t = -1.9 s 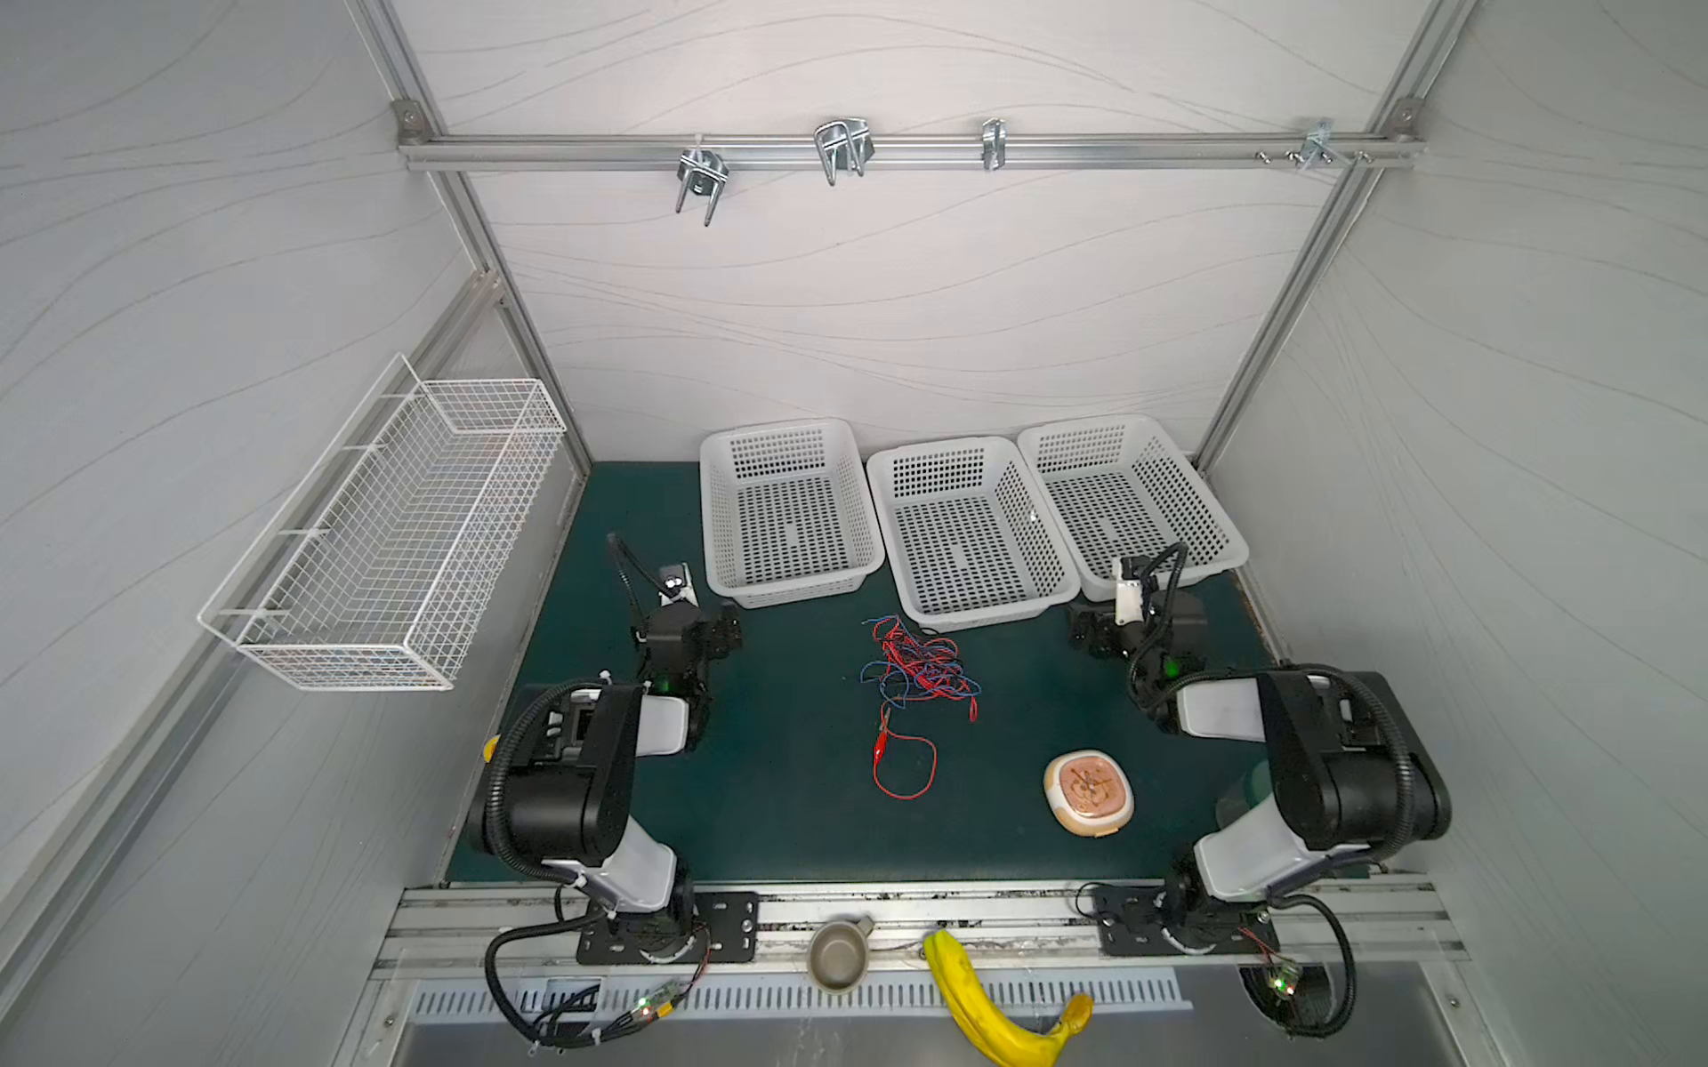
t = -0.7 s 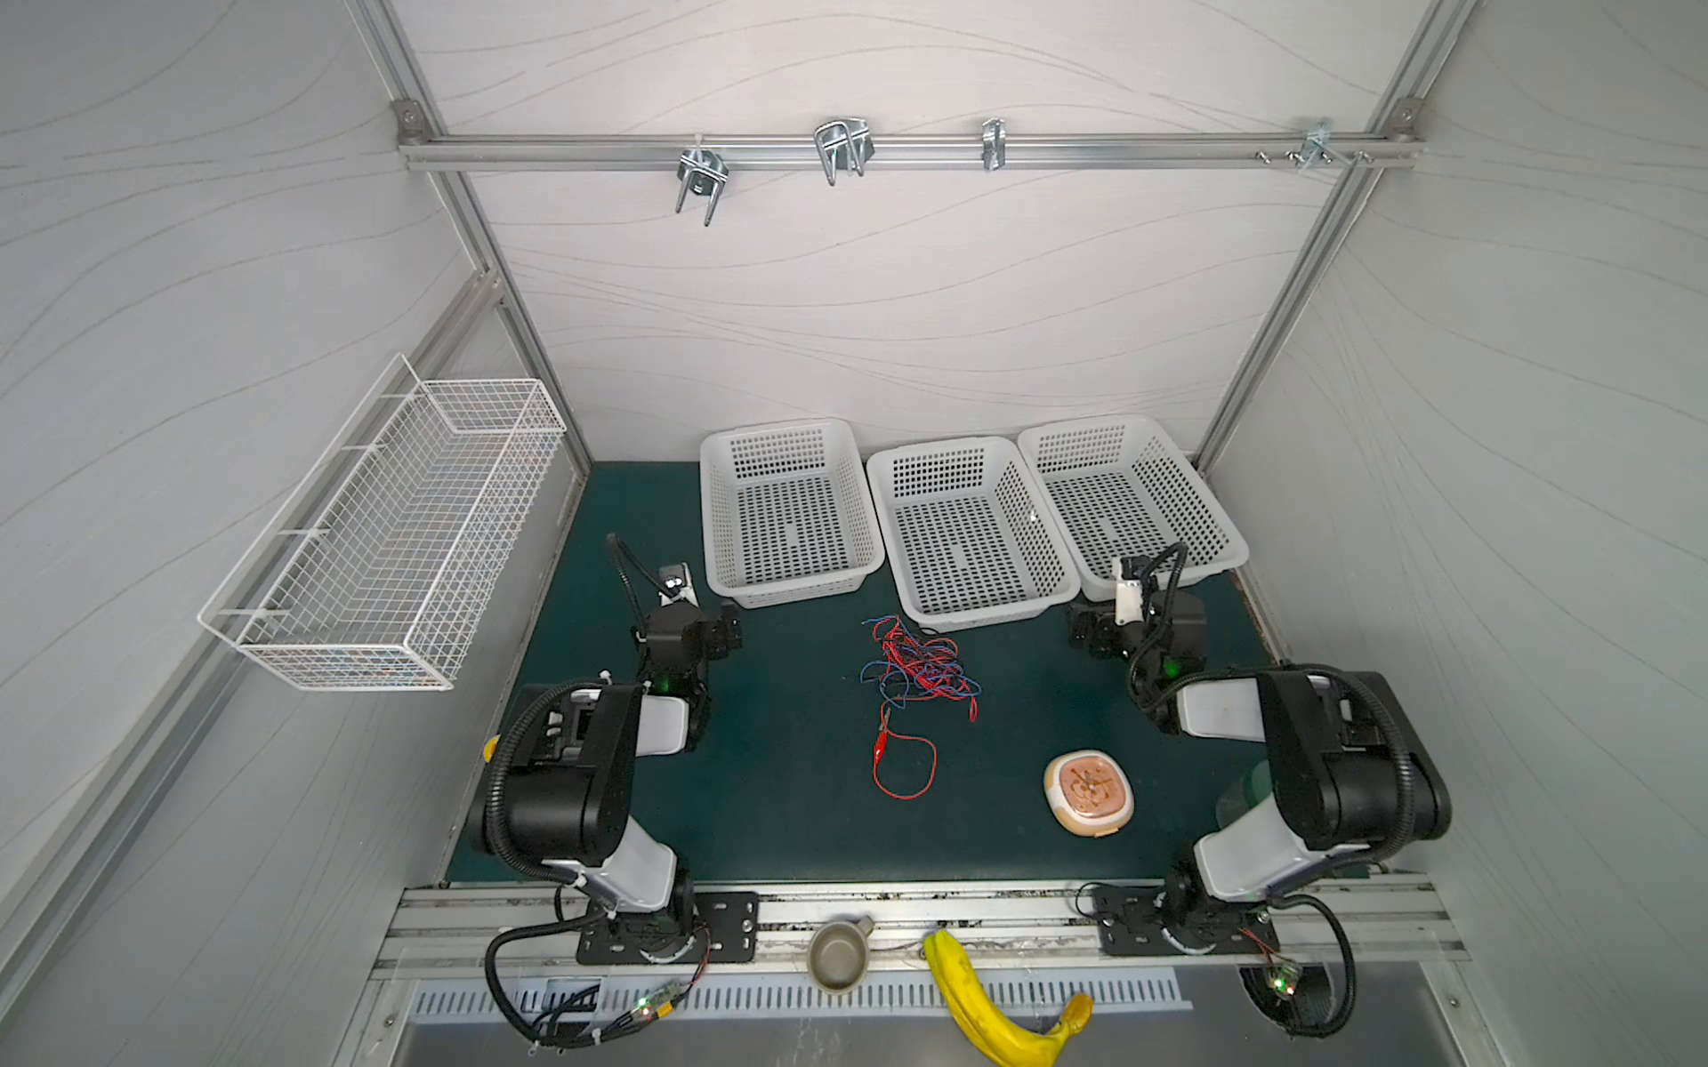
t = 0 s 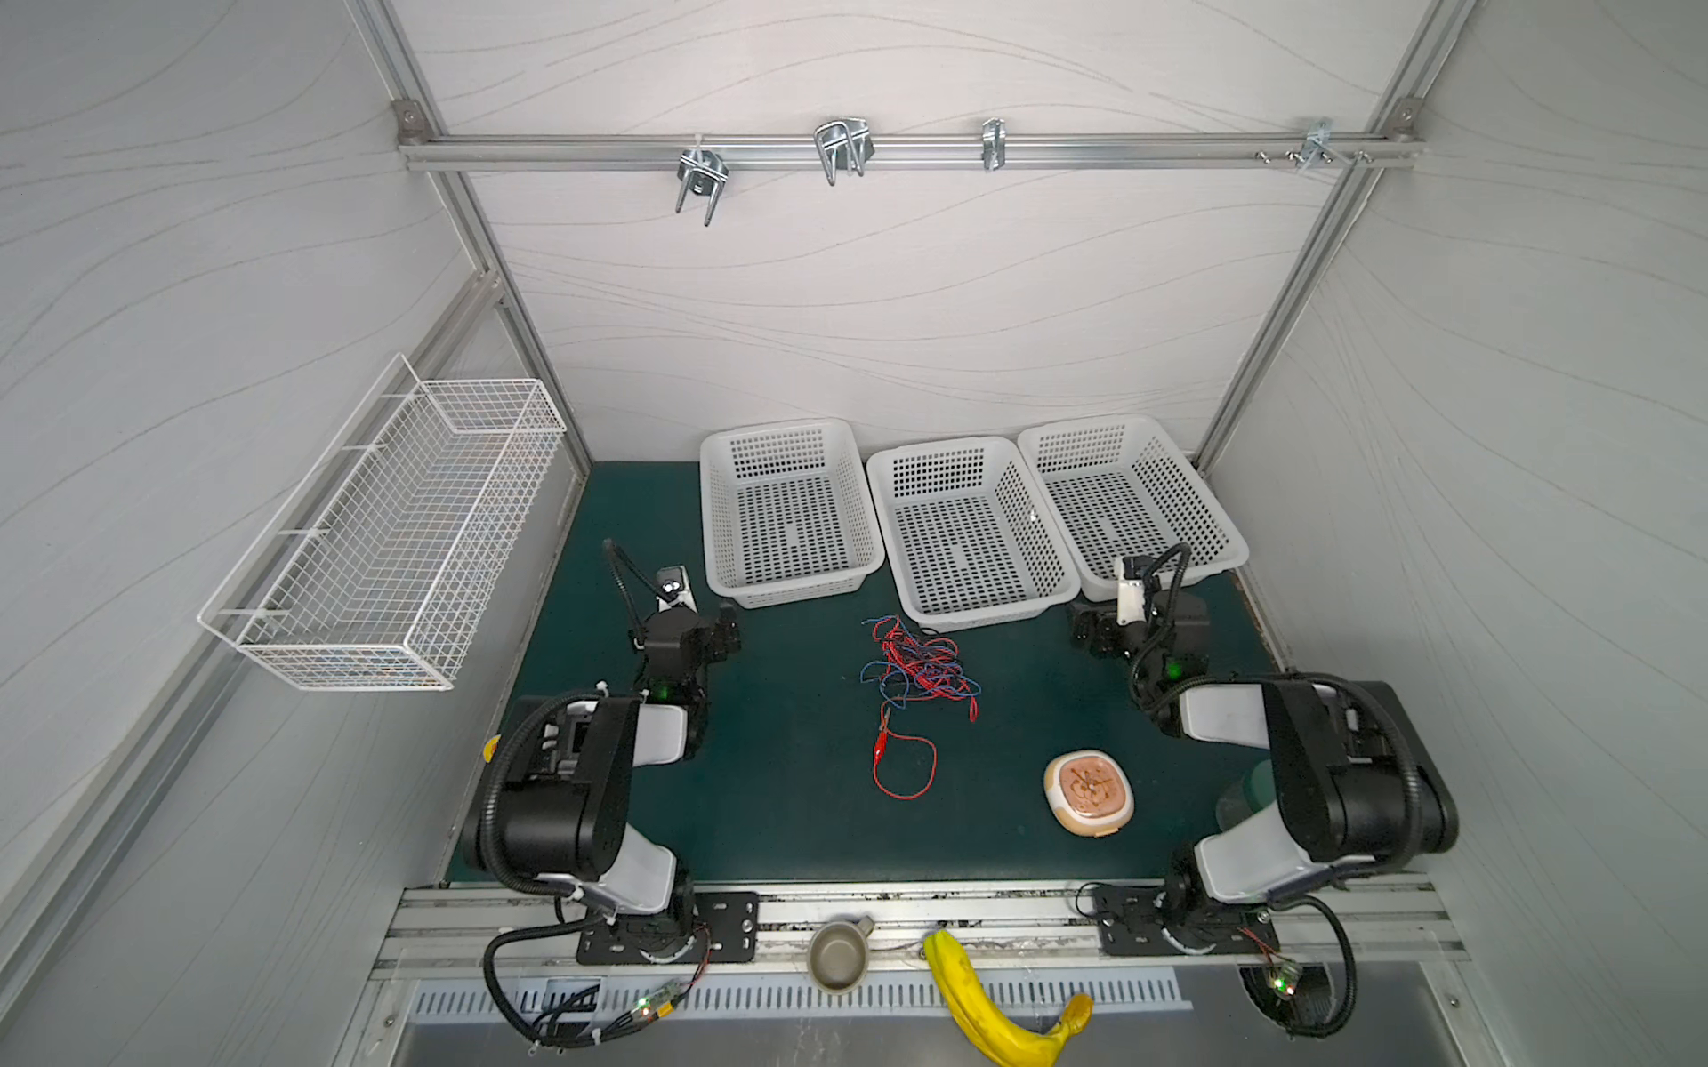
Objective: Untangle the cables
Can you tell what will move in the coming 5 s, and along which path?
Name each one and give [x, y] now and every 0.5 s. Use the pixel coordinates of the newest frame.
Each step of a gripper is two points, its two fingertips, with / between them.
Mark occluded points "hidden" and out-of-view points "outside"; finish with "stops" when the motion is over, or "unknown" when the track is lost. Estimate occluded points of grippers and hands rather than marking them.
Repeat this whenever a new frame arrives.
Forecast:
red cable: [915, 694] [915, 694] [915, 694] [915, 694] [915, 694] [915, 694] [912, 695] [893, 675] [878, 665] [866, 667] [858, 662]
black cable: [913, 659] [913, 659] [913, 659] [913, 659] [913, 659] [913, 659] [915, 658] [906, 643] [893, 638] stops
black cable: [907, 667] [907, 667] [907, 667] [907, 667] [907, 667] [907, 667] [907, 666] [898, 657] [885, 654] [877, 656] [871, 654]
left gripper: [729, 614]/[737, 624] [727, 604]/[739, 614] [777, 613]/[788, 632] [857, 659]/[862, 683] [859, 654]/[865, 683] [865, 654]/[867, 683] [870, 653]/[873, 680] [872, 646]/[875, 672] [872, 646]/[875, 667] [870, 653]/[873, 662] [861, 644]/[863, 650]
right gripper: [1073, 630]/[1078, 614] [1069, 632]/[1074, 610] [1020, 658]/[1023, 631] [931, 683]/[934, 659] [902, 664]/[910, 643] [899, 656]/[907, 640] [910, 646]/[913, 638] [908, 613]/[911, 605] stops

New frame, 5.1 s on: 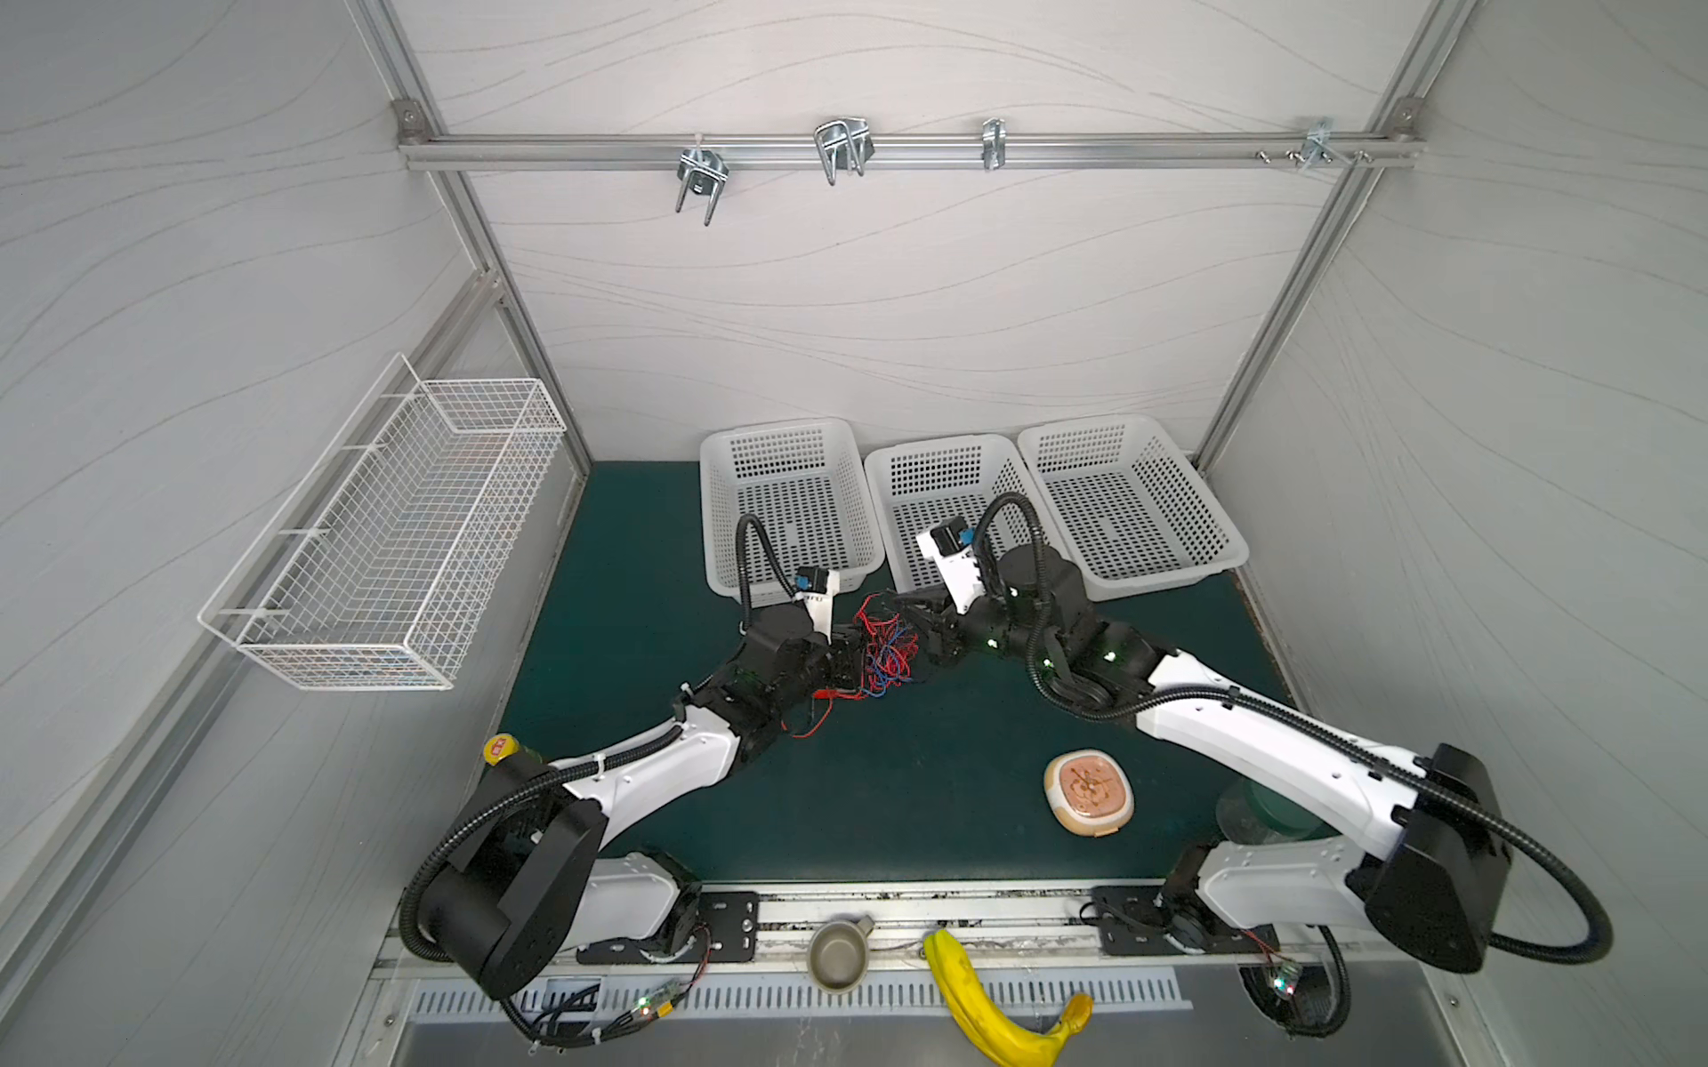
blue cable: [883, 659] [865, 654] [882, 643] [860, 649] [831, 677] [825, 688] [838, 691] stops
black cable: [881, 635] [926, 632] [995, 616] [1031, 619] [1089, 613] [1134, 565] [1059, 475] [971, 472] [943, 534] [936, 557] [947, 558]
black cable: [870, 654] [859, 654] [866, 646] [851, 653] [827, 674] stops
left gripper: [859, 643]/[862, 648] [854, 638]/[857, 643] [834, 638]/[839, 643] [814, 649]/[819, 654] [793, 663]/[798, 668] [793, 670]/[799, 675] [803, 672]/[809, 678] stops
right gripper: [899, 608]/[902, 600] [1011, 614]/[1014, 606] [1137, 614]/[1140, 606] [1182, 616]/[1185, 608] [1227, 591]/[1230, 583] [1180, 527]/[1186, 519] [1110, 389]/[1115, 381] [1043, 403]/[1049, 395] [989, 509]/[993, 501] [973, 552]/[976, 534] [990, 547]/[993, 526]

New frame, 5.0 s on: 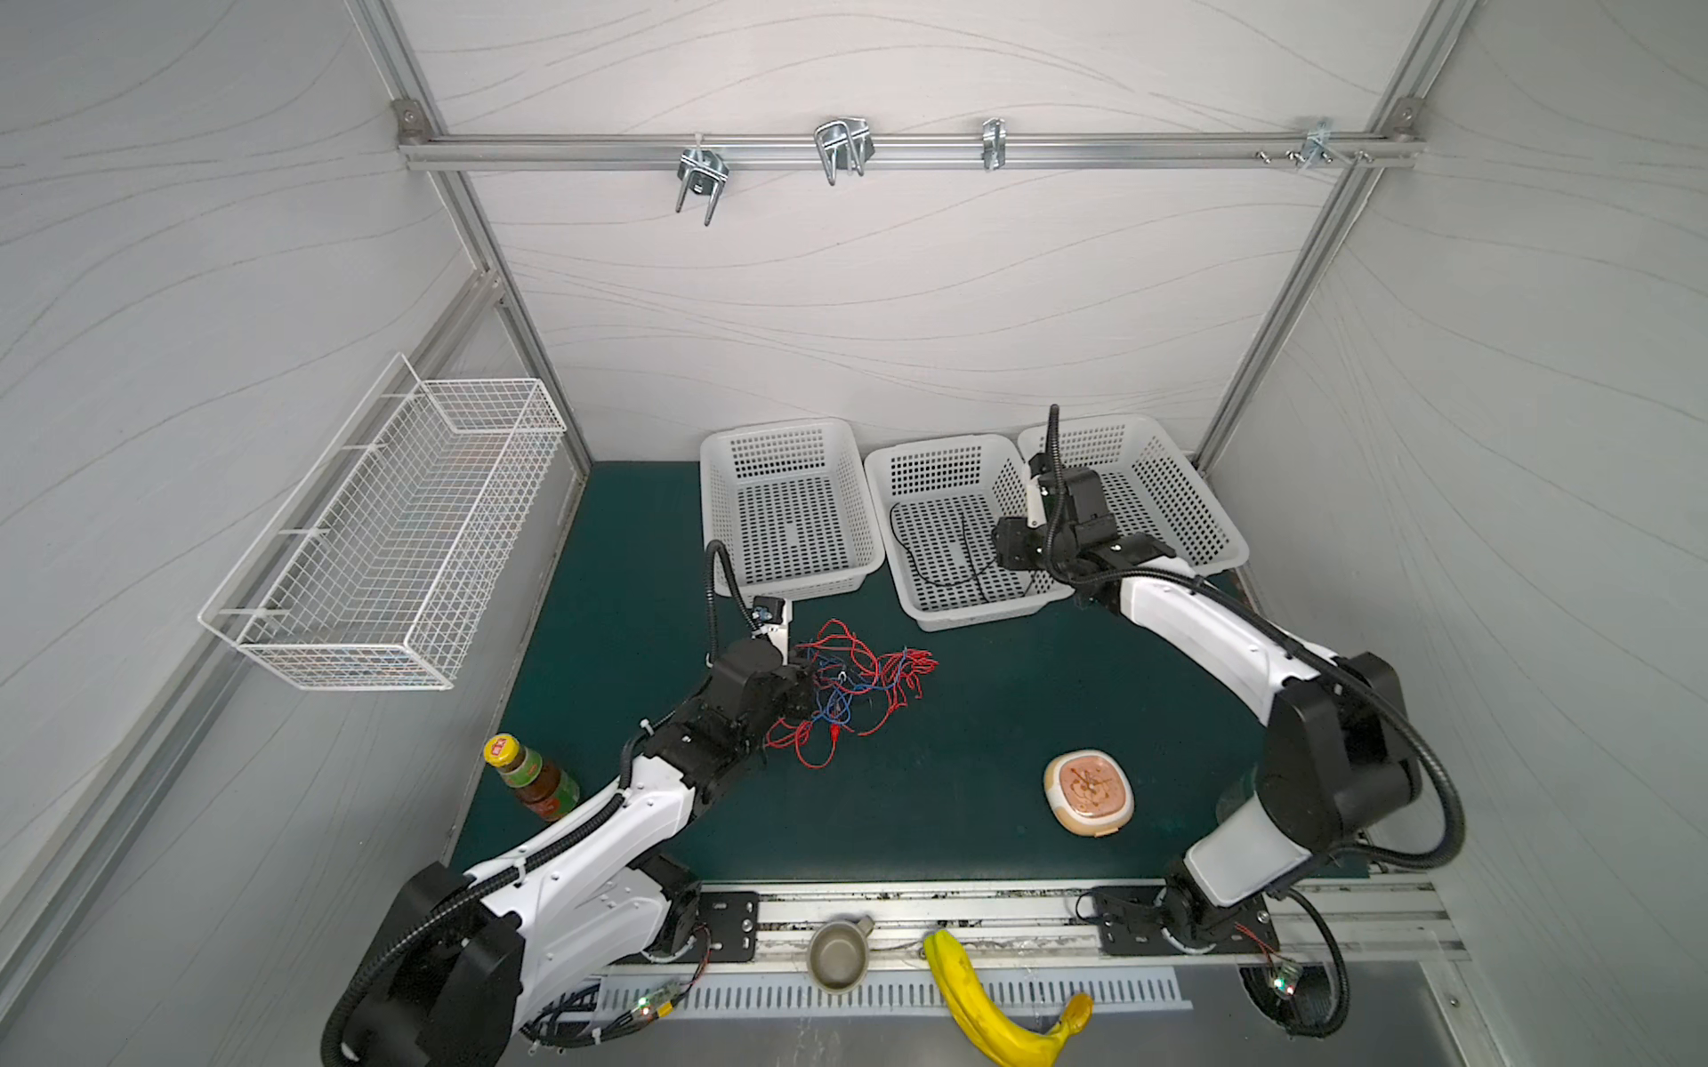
blue cable: [841, 691] [849, 688] [849, 691] [845, 695] [840, 698] [848, 710] stops
black cable: [833, 683] [841, 680] [841, 680] [841, 680] [838, 680] [834, 674] [836, 662] [843, 648] [845, 639] [839, 631] [830, 621]
left gripper: [814, 672]/[819, 678] [822, 667]/[827, 672] [825, 664]/[830, 670] [825, 664]/[830, 670] [821, 666]/[827, 671] [819, 670]/[825, 675] [823, 670]/[828, 679] [836, 664]/[842, 682] [844, 655]/[854, 680] [836, 644]/[847, 667] [833, 633]/[843, 654]
right gripper: [990, 547]/[993, 525] [945, 582]/[950, 563] [870, 643]/[878, 622] [845, 660]/[853, 641] [832, 662]/[839, 650] [840, 643]/[843, 635] [854, 615]/[857, 608] [868, 586]/[870, 580] [865, 576]/[867, 571] [861, 582]/[864, 576] [848, 604]/[851, 598]

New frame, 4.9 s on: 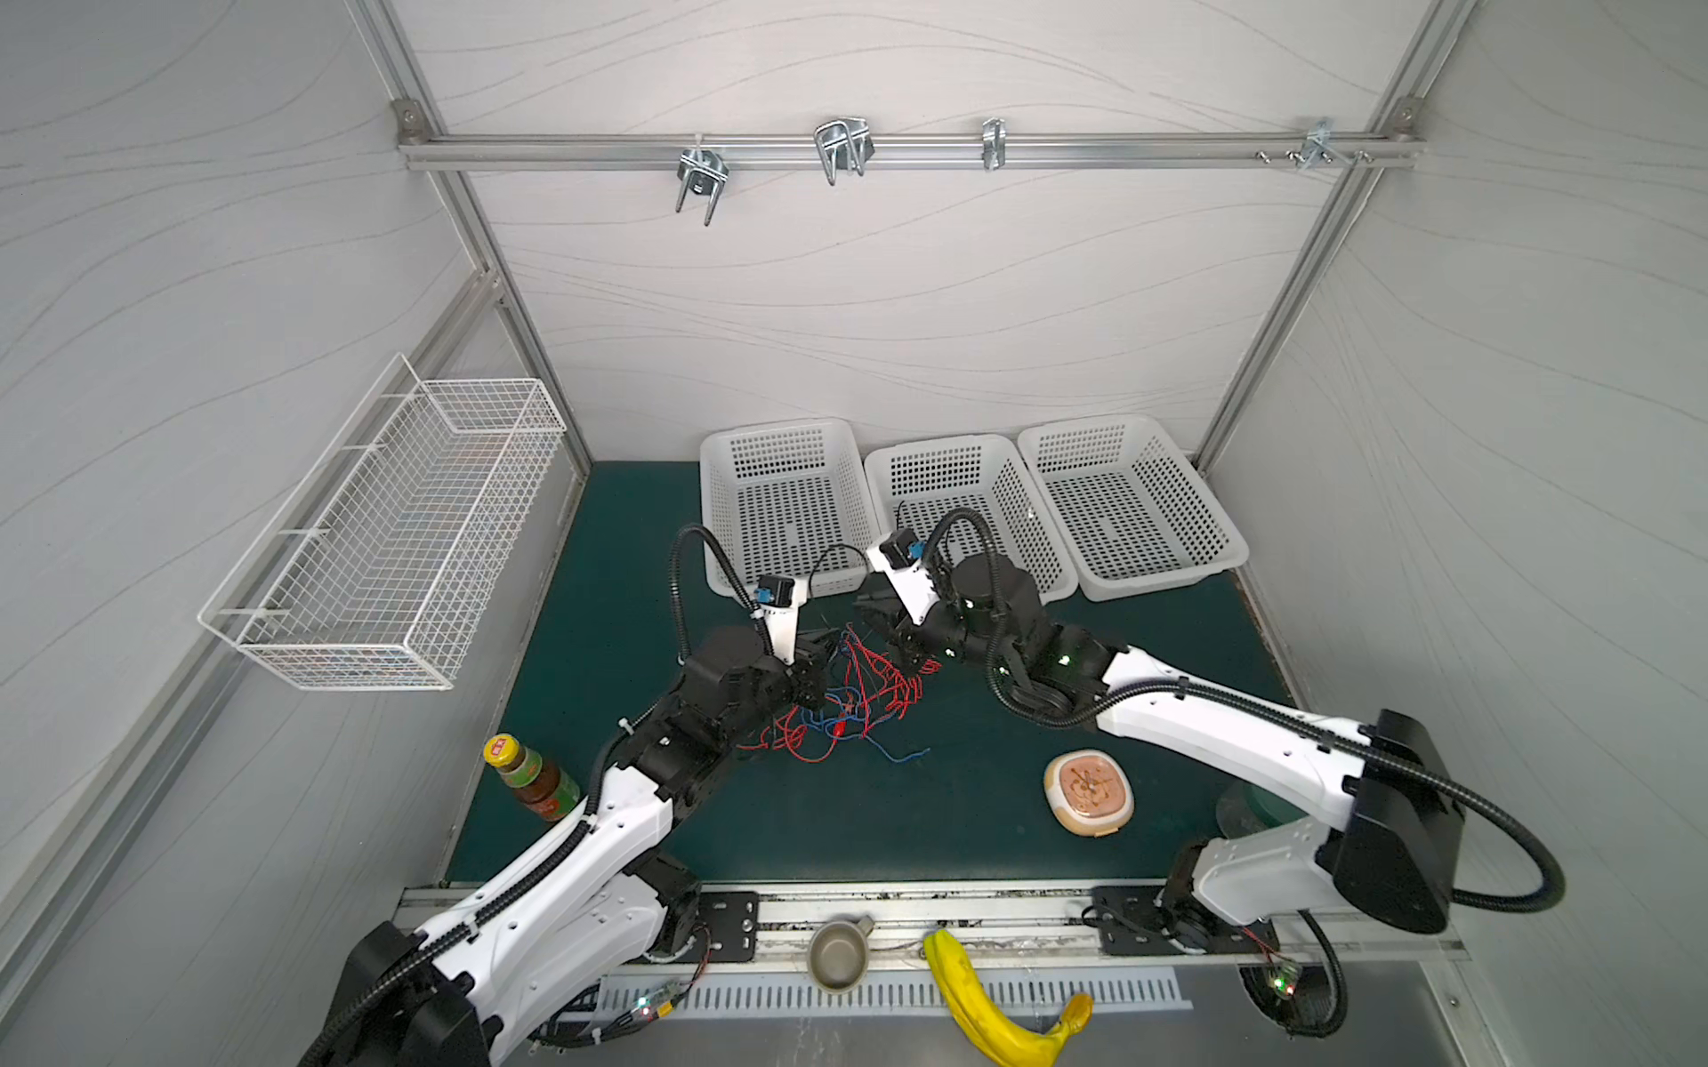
red cable: [849, 702] [840, 707] [838, 707] [840, 707] [841, 709] [851, 699] [857, 696] [865, 698] [876, 686] [893, 687] [897, 688]
blue cable: [851, 720] [851, 718] [851, 718] [851, 718] [851, 718] [864, 698] [872, 698] [879, 708] [881, 692] [885, 712] [886, 718]
black cable: [830, 619] [832, 628] [837, 632] [836, 632] [835, 634] [846, 654] [856, 664] [863, 666] [897, 643] [1067, 614] [1054, 605]
right gripper: [854, 592]/[857, 587] [839, 638]/[841, 630] [849, 655]/[852, 647] [836, 648]/[841, 640] [833, 641]/[838, 633] [863, 619]/[866, 611] [863, 621]/[865, 613] [864, 619]/[867, 611] [937, 600]/[940, 592] [1069, 591]/[1073, 583] [1060, 525]/[1065, 517]

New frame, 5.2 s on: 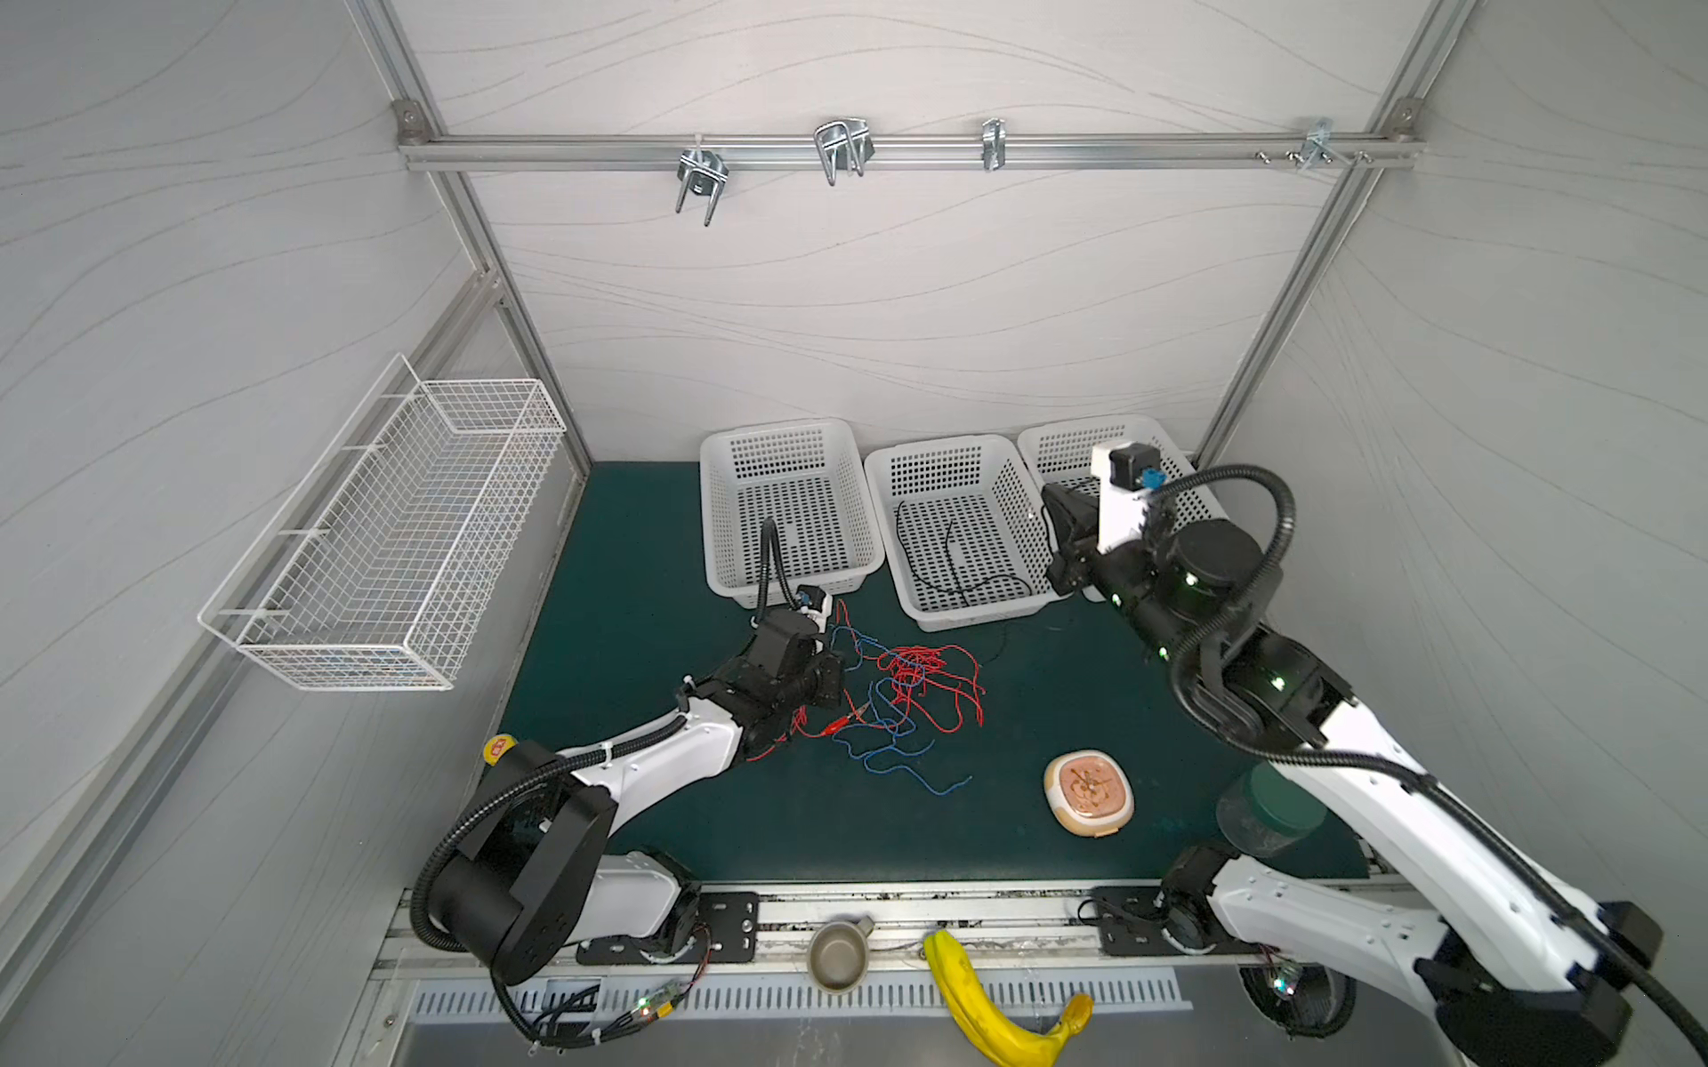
blue cable: [886, 718] [886, 712] [886, 707] [886, 707] [886, 707] [885, 706] [883, 703] [882, 693] [879, 679] [878, 659] [934, 640]
black cable: [1028, 603] [1007, 524] [981, 579] [965, 586] [953, 579] stops
left gripper: [835, 667]/[841, 675] [832, 667]/[838, 675] [830, 667]/[835, 675] [827, 667]/[833, 675] [827, 667]/[833, 675] [828, 665]/[833, 673] [828, 659]/[834, 667] [824, 654]/[829, 662] [822, 654]/[828, 662] [815, 649]/[820, 657] [809, 640]/[814, 648]
right gripper: [1041, 493]/[1046, 485] [1009, 449]/[1014, 441] [968, 536]/[970, 527] [953, 565]/[958, 551] [956, 573]/[961, 554] [945, 644]/[951, 623] [906, 705]/[911, 683] [893, 721]/[898, 702] [885, 730]/[887, 716] [909, 715]/[911, 706] [1014, 678]/[1017, 670]

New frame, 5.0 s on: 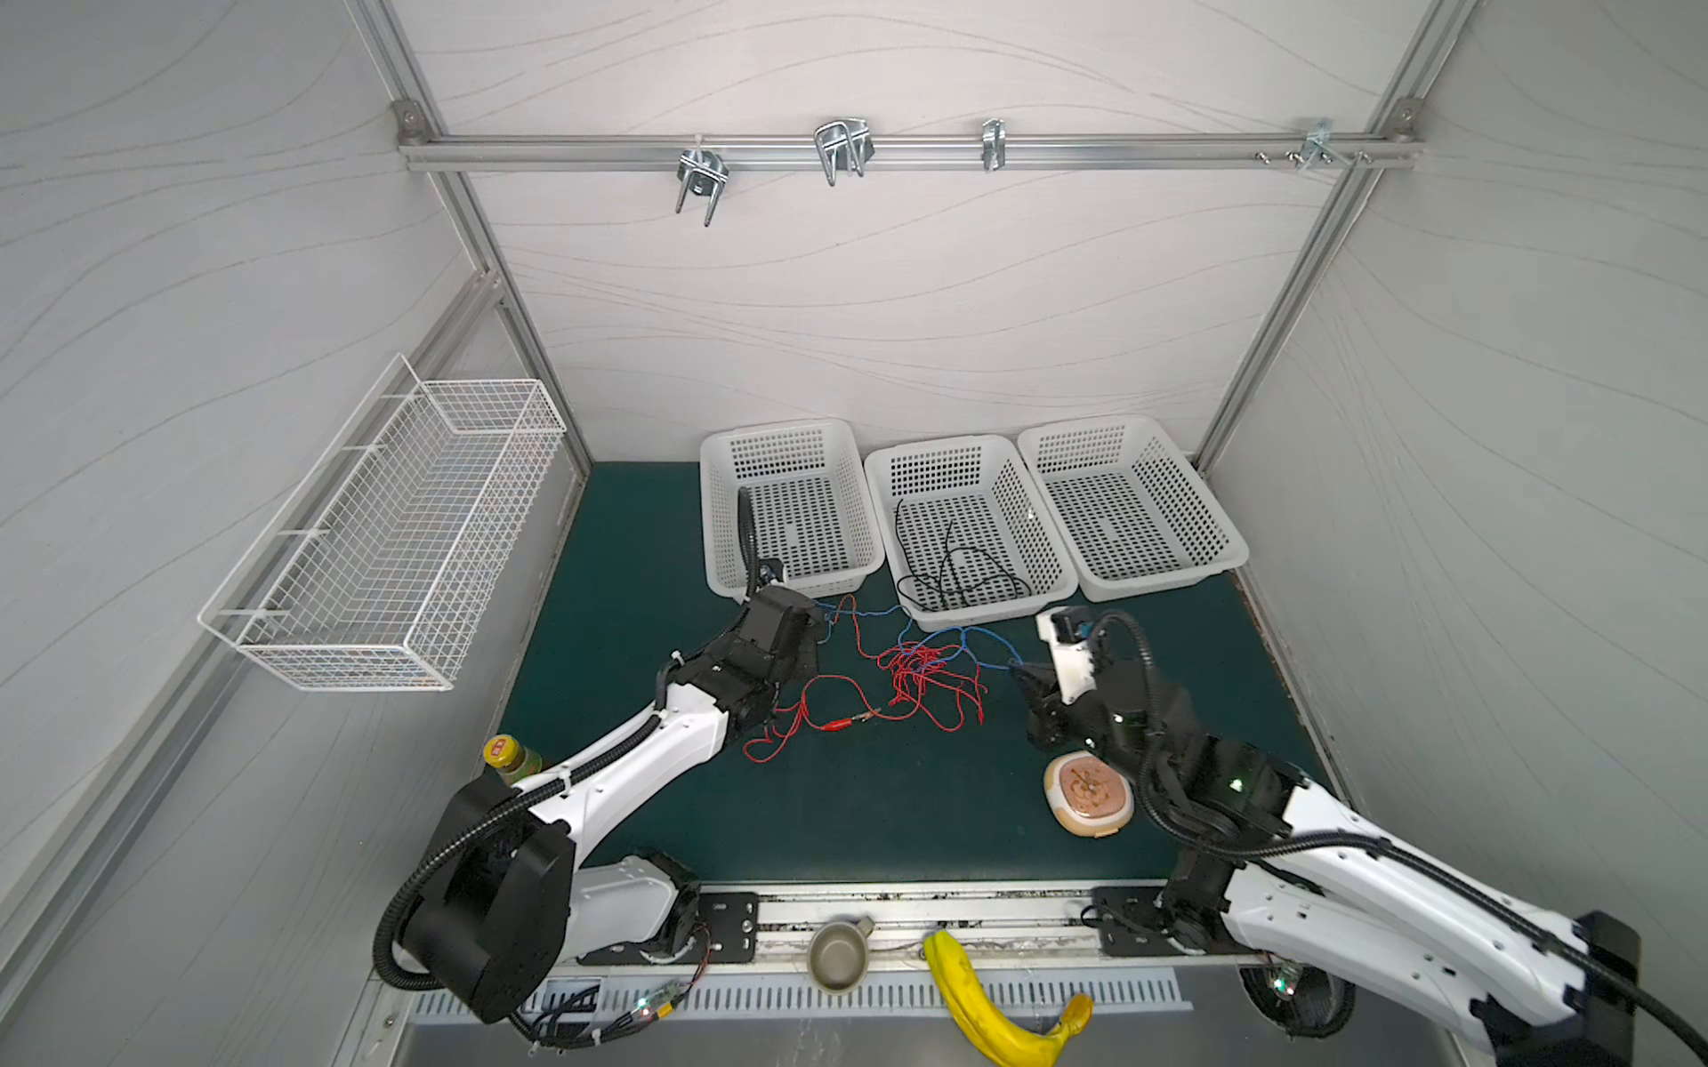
blue cable: [934, 640] [969, 643] [942, 627] [912, 623] [902, 625] [912, 631] [932, 642] [959, 664] stops
right gripper: [1014, 678]/[1017, 670] [1086, 675]/[1089, 667] [1049, 667]/[1051, 659] [977, 659]/[981, 647] [948, 655]/[953, 641] [986, 625]/[991, 614] [1049, 580]/[1055, 572] [1079, 547]/[1085, 536] [1056, 521]/[1064, 505] [1041, 536]/[1049, 520] [1025, 552]/[1033, 536]

